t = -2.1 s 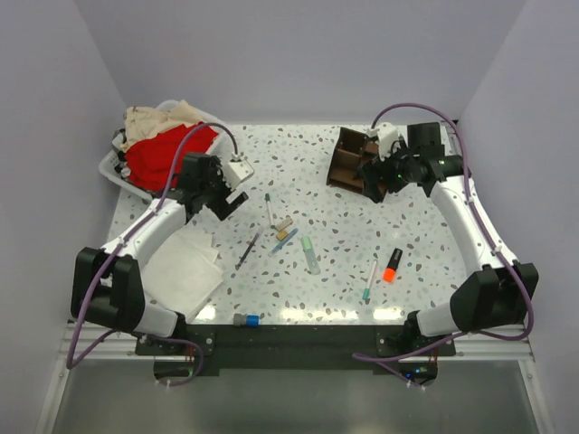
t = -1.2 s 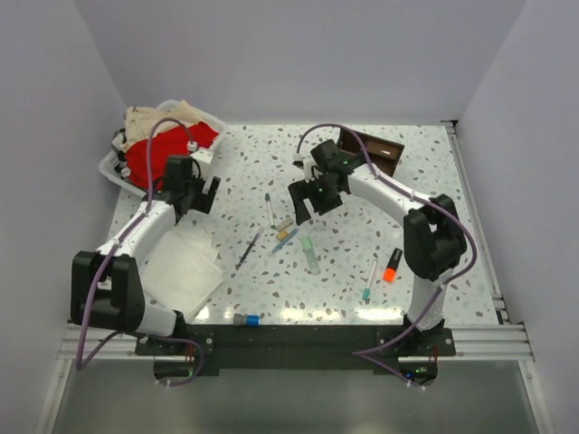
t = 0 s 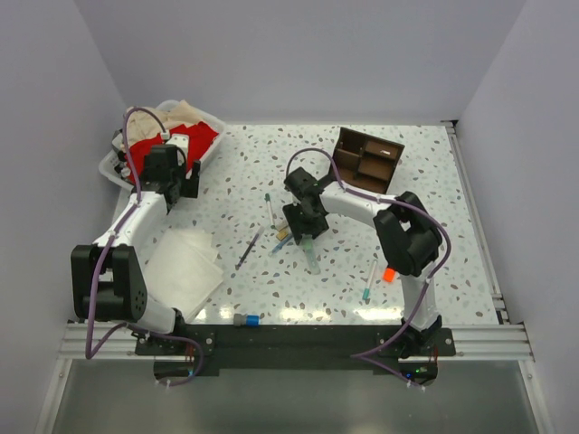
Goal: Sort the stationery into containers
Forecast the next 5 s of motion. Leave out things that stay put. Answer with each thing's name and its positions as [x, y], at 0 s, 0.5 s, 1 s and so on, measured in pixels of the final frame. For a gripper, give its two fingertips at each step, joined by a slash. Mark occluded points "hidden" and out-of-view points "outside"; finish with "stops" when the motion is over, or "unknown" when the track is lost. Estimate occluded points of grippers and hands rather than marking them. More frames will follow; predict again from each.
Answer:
pale green highlighter: [310, 255] [314, 255] [312, 199] [324, 140] hidden [346, 138] hidden [346, 146] stops
robot's left gripper: [157, 184]/[189, 187] [157, 181]/[189, 185] [164, 165]/[196, 170] [199, 163]/[229, 173] [199, 161]/[229, 171] [200, 159]/[229, 169] [202, 159]/[231, 170] [208, 169]/[235, 183] [207, 172]/[235, 186] stops
robot's right gripper: [297, 242]/[313, 237] [306, 240]/[309, 239] [300, 194]/[304, 192] [337, 103]/[343, 102] [351, 102]/[357, 101] [346, 113]/[367, 110] [345, 159]/[368, 138] [401, 269]/[387, 244] [405, 271]/[385, 254] [398, 280]/[381, 266] [395, 285]/[379, 272]

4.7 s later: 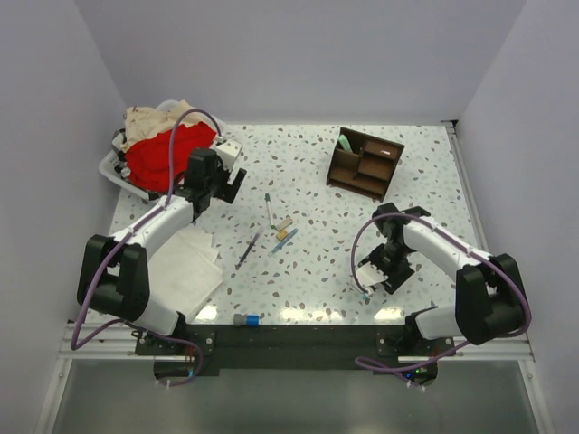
robot's left gripper: [204, 173]/[232, 187] [203, 174]/[231, 188] [204, 175]/[231, 188] [204, 175]/[231, 188] [205, 175]/[233, 189] [211, 165]/[238, 179] [211, 165]/[238, 179] [213, 163]/[239, 178] [213, 163]/[239, 177] [229, 169]/[253, 181] [228, 183]/[253, 194]
robot's right gripper: [395, 282]/[379, 269] [392, 285]/[378, 273] [390, 282]/[379, 272] [390, 276]/[381, 267] [386, 272]/[382, 269] [350, 143]/[353, 136] [337, 125]/[342, 121] [342, 117]/[347, 114] [341, 130]/[356, 122] [335, 156]/[350, 142] [351, 224]/[359, 211]

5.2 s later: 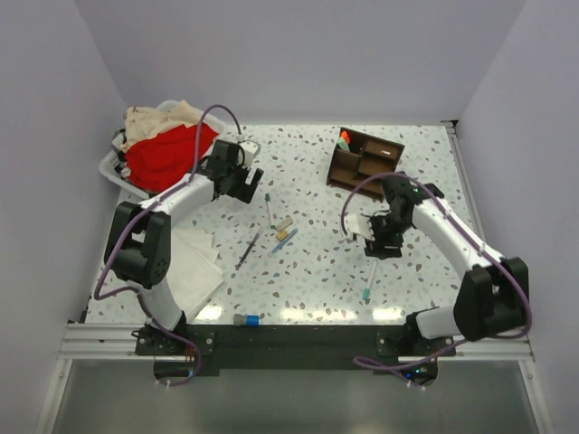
white marker with teal cap: [370, 280] hidden hidden hidden hidden hidden [332, 136] [338, 124] [350, 124] hidden hidden
robot's left gripper: [225, 182]/[250, 194] [220, 179]/[245, 193] [215, 184]/[241, 198] [215, 184]/[241, 198] [215, 185]/[241, 198] [220, 173]/[245, 188] [221, 163]/[246, 180] [223, 167]/[247, 182] [226, 161]/[250, 176] [226, 164]/[251, 179] [172, 168]/[204, 171]
robot's right gripper: [380, 258]/[376, 239] [379, 284]/[366, 273] [376, 299]/[365, 291] [369, 293]/[360, 288] [363, 290]/[363, 289] [305, 163]/[304, 162] [325, 131]/[326, 131] [333, 110]/[333, 110] [346, 113]/[347, 113] [342, 122]/[356, 115] [276, 161]/[289, 156]

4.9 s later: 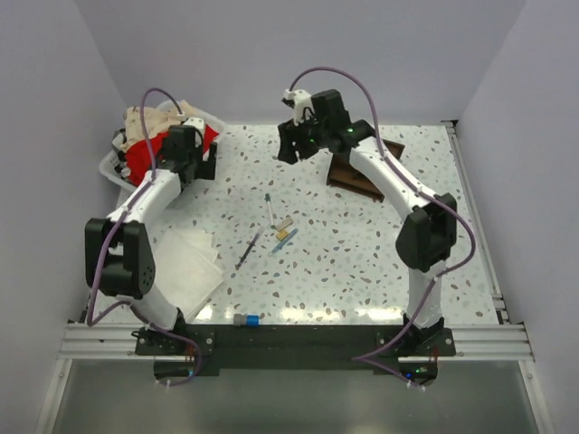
white marker with dark green cap: [270, 211] [270, 211] [270, 211] [272, 211] [301, 174] [326, 126] [308, 130] [297, 131] stops
light blue pen: [284, 241] [284, 241] [284, 241] [285, 242] [293, 250] [298, 255] stops
beige eraser: [284, 223] [284, 223] [284, 223] [290, 222] [296, 221] stops
robot's left gripper: [178, 167]/[209, 170] [157, 182]/[190, 181] [155, 186]/[188, 185] [156, 186]/[189, 184] [157, 172]/[189, 169] [235, 157]/[261, 173] [245, 164]/[269, 181] [262, 134]/[281, 148] [267, 124]/[288, 137] [276, 121]/[293, 131] [276, 126]/[288, 131]
robot's right gripper: [281, 157]/[295, 149] [276, 201]/[287, 199] [264, 197]/[275, 195] [268, 201]/[269, 201] [285, 182]/[286, 182] [343, 112]/[344, 112] [351, 114]/[351, 114] [334, 110]/[356, 103] [342, 125]/[370, 118] [342, 125]/[369, 120] [339, 129]/[365, 126]

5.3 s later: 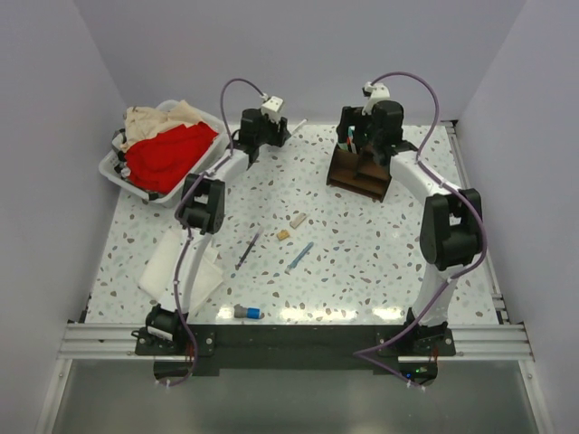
robot's left gripper: [277, 127]/[289, 133] [283, 136]/[293, 143] [278, 132]/[286, 138] [279, 135]/[294, 141] [273, 131]/[295, 137] [285, 127]/[305, 129] [288, 131]/[306, 127] [286, 134]/[298, 130] [284, 137]/[294, 135] [284, 140]/[290, 140] [296, 144]/[298, 144]
robot's right gripper: [338, 129]/[364, 127] [342, 118]/[368, 118] [345, 121]/[370, 123] [343, 124]/[366, 125] [340, 124]/[364, 126] [344, 122]/[367, 126] [341, 122]/[362, 129] [346, 120]/[365, 129] [354, 117]/[371, 128] [367, 116]/[382, 129] [370, 120]/[383, 134]

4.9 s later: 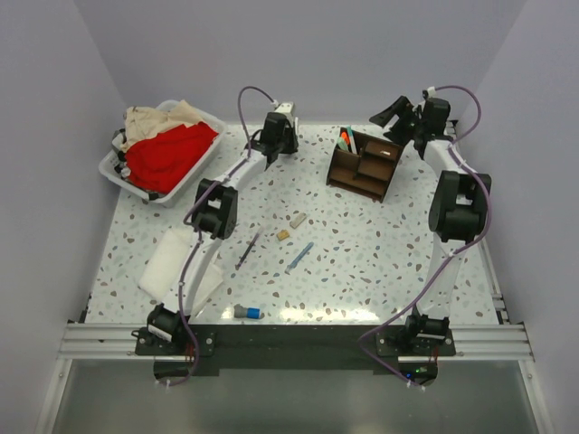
robot's left gripper: [296, 144]/[298, 144] [290, 150]/[302, 153] [272, 119]/[294, 125] [292, 127]/[305, 135] [290, 121]/[302, 128] [291, 123]/[300, 129] [295, 132]/[301, 136] [297, 141]/[301, 143] [293, 138]/[298, 140] [295, 126]/[302, 130] [286, 135]/[292, 138]
robot's right gripper: [370, 120]/[383, 133] [371, 122]/[385, 134] [341, 114]/[363, 116] [335, 119]/[358, 120] [335, 129]/[358, 130] [335, 124]/[358, 129] [345, 121]/[365, 129] [351, 121]/[370, 132] [359, 119]/[375, 131] stops

